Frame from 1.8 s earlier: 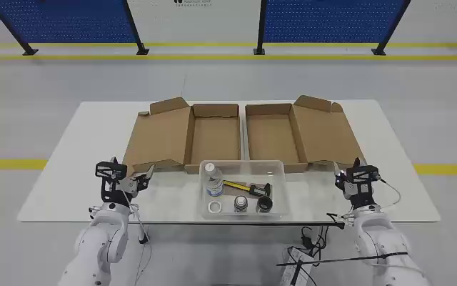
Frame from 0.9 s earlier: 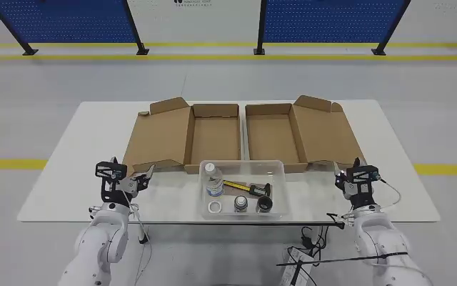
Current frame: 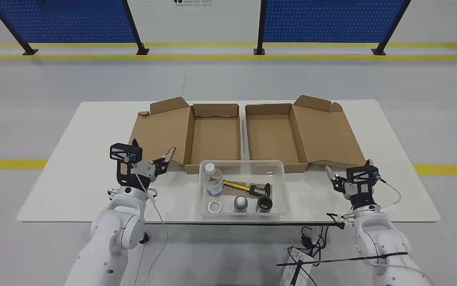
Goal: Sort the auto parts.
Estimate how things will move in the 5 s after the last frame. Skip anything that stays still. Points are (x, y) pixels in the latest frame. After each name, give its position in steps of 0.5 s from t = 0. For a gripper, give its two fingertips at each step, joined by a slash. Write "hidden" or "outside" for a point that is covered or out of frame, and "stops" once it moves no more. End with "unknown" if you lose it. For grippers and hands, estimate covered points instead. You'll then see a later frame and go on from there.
clear water bottle: (213, 180) (213, 180) (213, 180) (213, 180) (214, 180) (216, 180) (217, 176) (215, 166) (214, 157) (215, 153) (217, 152)
robot's left gripper: (136, 142)/(180, 153) (183, 152)/(221, 172) (193, 159)/(230, 182) (197, 162)/(232, 187) (201, 166)/(234, 191) (205, 167)/(238, 190) (208, 167)/(239, 189) (214, 169)/(231, 179) (209, 152)/(228, 161) (205, 137)/(226, 145) (209, 138)/(231, 149)

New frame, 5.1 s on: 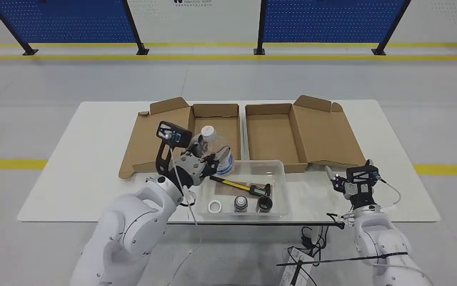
clear water bottle: (217, 152) (213, 143) (211, 137) (210, 132) (205, 125) (204, 127) (205, 131) (205, 134) (203, 137) stops
robot's left gripper: (210, 140)/(231, 151) (207, 135)/(227, 143) (206, 130)/(225, 135) (203, 123)/(221, 127) (197, 117)/(216, 121) (199, 122)/(217, 125) (197, 125)/(214, 128) (198, 127)/(215, 129) (192, 129)/(220, 132) (189, 120)/(225, 126) (204, 117)/(241, 131)

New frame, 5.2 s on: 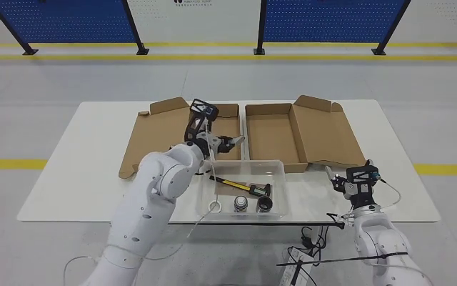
blue spray can: (241, 204) (241, 204) (241, 204) (241, 204) (241, 204) (241, 204) (241, 204) (241, 204) (241, 204) (240, 201) (243, 193)
robot's left gripper: (210, 124)/(247, 142) (211, 148)/(243, 172) (213, 150)/(244, 174) (230, 176)/(254, 209) (229, 179)/(251, 212) (231, 182)/(249, 213) (233, 185)/(249, 213) (236, 190)/(247, 212) (235, 191)/(247, 214) (235, 194)/(245, 214) (237, 196)/(243, 209)

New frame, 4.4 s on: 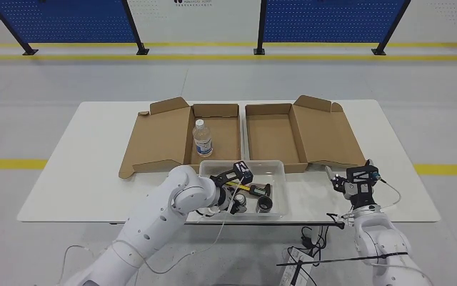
blue spray can: (240, 203) (242, 195) (245, 187) (249, 181) (256, 184) (264, 188) (264, 190) (261, 186) (250, 170) (231, 151) (215, 144)
robot's left gripper: (234, 193)/(246, 215) (237, 197)/(244, 210) (237, 186)/(245, 199) (248, 174)/(258, 188) (259, 176)/(267, 191) (262, 179)/(265, 197) (261, 181)/(264, 199) (258, 181)/(262, 198) (249, 165)/(257, 178) (227, 146)/(239, 155) (205, 139)/(217, 148)

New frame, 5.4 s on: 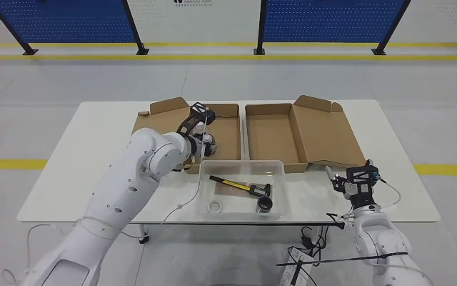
blue spray can: (210, 145) (206, 146) (203, 147) (200, 150) (197, 152) (196, 154) (195, 155) (194, 156) (194, 156) hidden hidden
robot's left gripper: (204, 140)/(216, 149) (201, 141)/(213, 150) (198, 142)/(209, 150) (196, 145)/(207, 152) (194, 149)/(206, 156) (193, 151)/(205, 158) (190, 151)/(206, 159) (183, 143)/(211, 158) (194, 124)/(225, 144) (222, 153)/(242, 187) (221, 154)/(241, 189)

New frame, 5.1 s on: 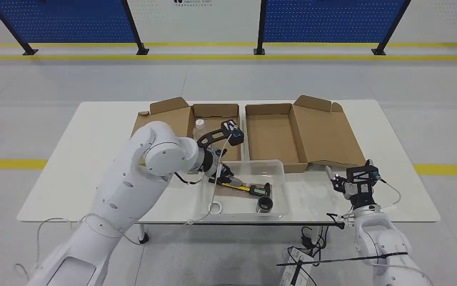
robot's left gripper: (221, 154)/(241, 189) (246, 167)/(266, 204) (247, 173)/(268, 207) (245, 175)/(267, 208) (243, 174)/(269, 203) (244, 184)/(274, 211) (247, 189)/(270, 208) (249, 192)/(267, 208) (250, 195)/(266, 209) (254, 200)/(262, 207) (261, 194)/(261, 195)

